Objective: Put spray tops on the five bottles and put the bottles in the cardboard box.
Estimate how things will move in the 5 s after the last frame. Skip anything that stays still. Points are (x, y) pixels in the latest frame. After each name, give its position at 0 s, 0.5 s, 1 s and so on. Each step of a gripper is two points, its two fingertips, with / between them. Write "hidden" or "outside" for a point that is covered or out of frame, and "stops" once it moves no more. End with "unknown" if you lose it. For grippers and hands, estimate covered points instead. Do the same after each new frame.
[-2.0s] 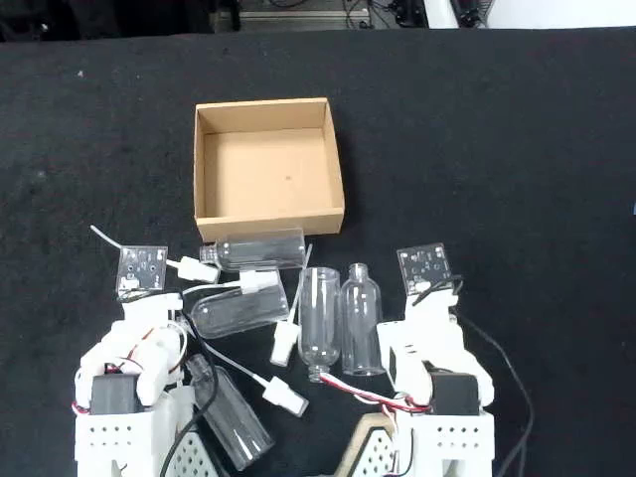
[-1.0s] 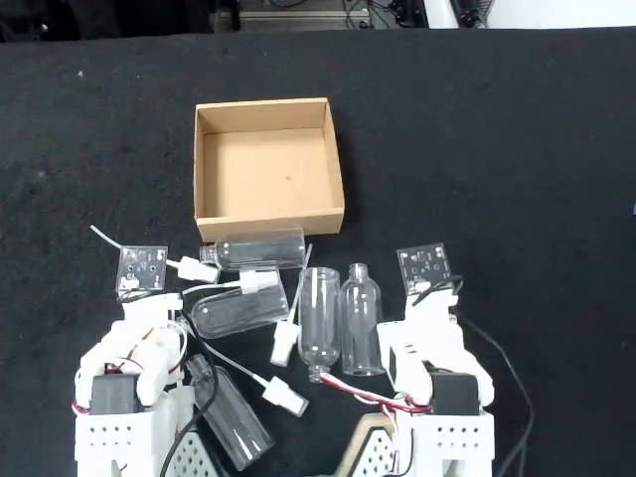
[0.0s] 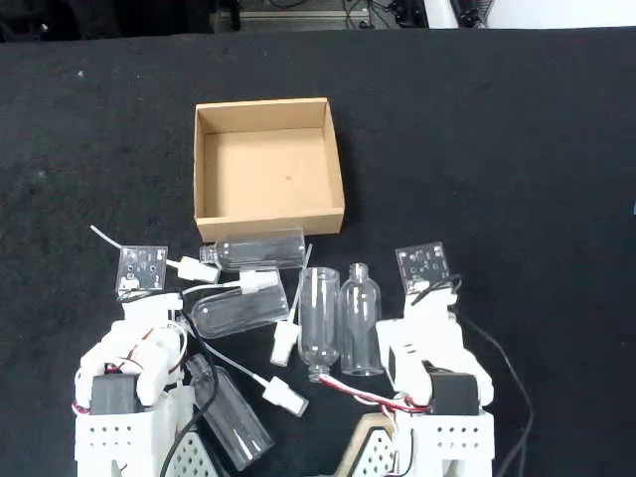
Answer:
clear plastic bottle: (362, 323) (362, 323) (362, 323) (362, 323) (362, 323) (362, 326) (363, 331) (365, 333) (368, 334) (379, 312) (389, 297)
right gripper: (403, 320)/(412, 318) (394, 273)/(402, 270) (377, 267)/(386, 264) (358, 285)/(377, 278) (347, 307)/(387, 295) (343, 316)/(390, 302) (340, 321)/(389, 307) (340, 325)/(386, 311) (343, 328)/(384, 313) (354, 305)/(393, 289) (363, 287)/(402, 269)

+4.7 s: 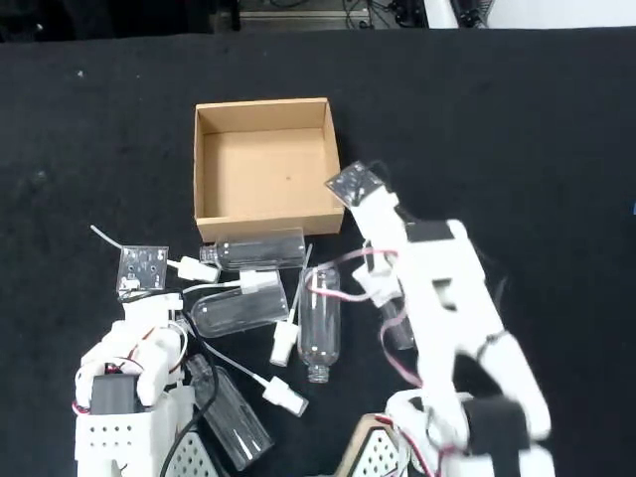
clear plastic bottle: (385, 297) (392, 297) (390, 298) (387, 293) (380, 267) (378, 263) (406, 265) (391, 262) (343, 255) (279, 250) (339, 256)
left gripper: (149, 323)/(159, 324) (149, 323)/(159, 324) (149, 323)/(159, 324) (149, 323)/(159, 324) (136, 317)/(146, 318) (94, 296)/(110, 293) (92, 299)/(118, 293) (78, 317)/(112, 308) (46, 327)/(85, 314) (20, 338)/(63, 320) (43, 332)/(87, 319)
right gripper: (361, 289)/(399, 272) (365, 285)/(403, 267) (365, 291)/(405, 276) (363, 290)/(402, 275) (356, 267)/(396, 248) (354, 263)/(395, 246) (382, 262)/(425, 251) (366, 261)/(410, 249) (318, 256)/(361, 239) (255, 256)/(295, 232) (316, 256)/(358, 241)

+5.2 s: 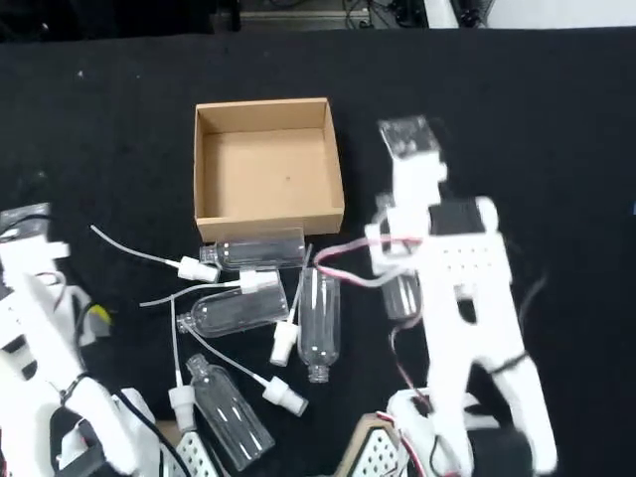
clear plastic bottle: (396, 260) (397, 284) (395, 283) stops
clear plastic bottle: (237, 310) (237, 310) (237, 310) (237, 310) (235, 307) (230, 293) (225, 278) (189, 266) (32, 263) (33, 289) (37, 295)
white spray top with tube: (268, 385) (268, 385) (268, 385) (268, 385) (268, 385) (268, 387) (268, 388) (266, 390) (258, 393) stops
left gripper: (65, 326)/(109, 317) (105, 310)/(153, 315) (145, 302)/(185, 321) (186, 294)/(217, 327) (217, 285)/(242, 329) (211, 274)/(238, 317) (206, 262)/(234, 305) (170, 257)/(202, 292) (12, 276)/(60, 276) (13, 296)/(59, 299) (18, 301)/(64, 305)
right gripper: (374, 256)/(417, 249) (377, 277)/(420, 273) (390, 282)/(432, 279) (404, 286)/(443, 285) (415, 290)/(452, 290) (415, 291)/(452, 291) (415, 291)/(452, 291) (407, 276)/(444, 275) (365, 202)/(402, 197) (328, 187)/(366, 183) (327, 198)/(354, 193)

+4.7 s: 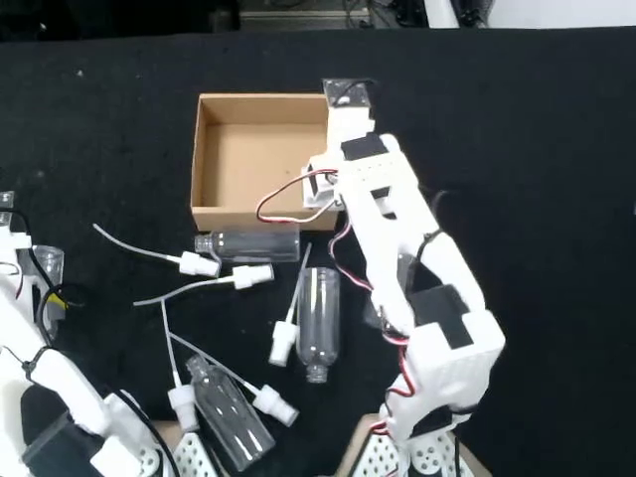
cardboard box: (264, 163) (275, 170) (279, 179) (283, 188) (287, 198) stops
clear plastic bottle: (37, 295) (38, 295) (40, 301) (42, 306) (44, 312) (52, 323) (37, 317) (26, 310) (30, 317) stops
clear plastic bottle: (250, 243) (250, 249) (250, 261) (250, 273) (249, 285) stops
white spray top with tube: (180, 259) (180, 259) (172, 271) (165, 283) (157, 294) stops
white spray top with tube: (231, 279) (231, 280) (231, 296) (232, 311) (233, 327) stops
left gripper: (18, 301)/(64, 305) (18, 301)/(65, 305) (19, 306)/(65, 313) (21, 311)/(65, 321) (22, 316)/(66, 329) (28, 328)/(79, 346) (8, 324)/(44, 351) (1, 307)/(23, 341) (6, 327)/(27, 286) (8, 333)/(23, 275) (18, 340)/(38, 288)
right gripper: (319, 189)/(357, 185) (333, 204)/(352, 199) (346, 219)/(370, 212) (359, 235)/(388, 225) (373, 250)/(405, 238) (373, 284)/(414, 274) stops

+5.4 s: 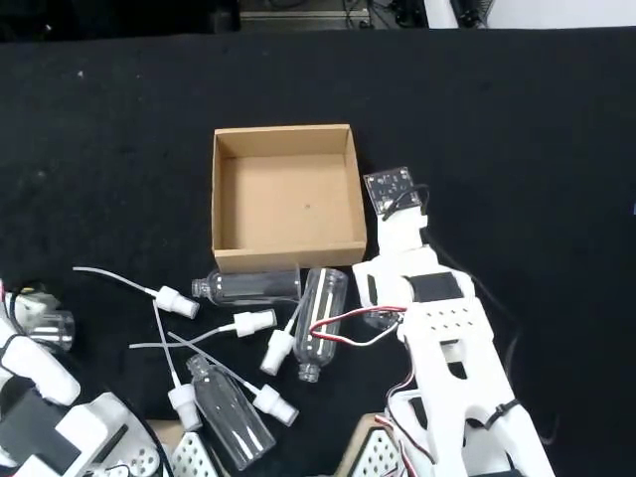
clear plastic bottle: (25, 325) (54, 348) (44, 352) (44, 354) (45, 356) hidden hidden hidden hidden hidden (2, 363)
left gripper: (28, 347)/(54, 300) (57, 376)/(99, 347) (35, 370)/(74, 321) (39, 373)/(84, 330) (42, 376)/(92, 337) outside outside outside outside outside (0, 363)/(10, 320)

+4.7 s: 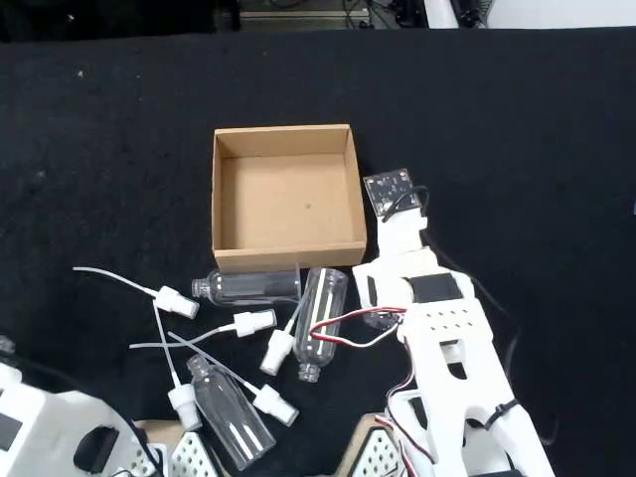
white spray top with tube: (157, 294) (157, 294) (157, 294) (157, 294) (157, 294) (157, 294) (157, 294) (159, 282) (162, 252) (166, 222) (333, 213)
left gripper: outside (0, 363)/(10, 320) (0, 344)/(25, 303) (0, 346)/(16, 306) outside outside outside outside outside outside outside
right gripper: (373, 286)/(415, 277) (374, 274)/(416, 263) (419, 284)/(456, 261) (393, 274)/(429, 251) (234, 276)/(262, 242) (157, 296)/(181, 261) (157, 309)/(179, 278) (164, 302)/(182, 275) (171, 274)/(187, 251) (178, 245)/(193, 228) (331, 236)/(351, 228)

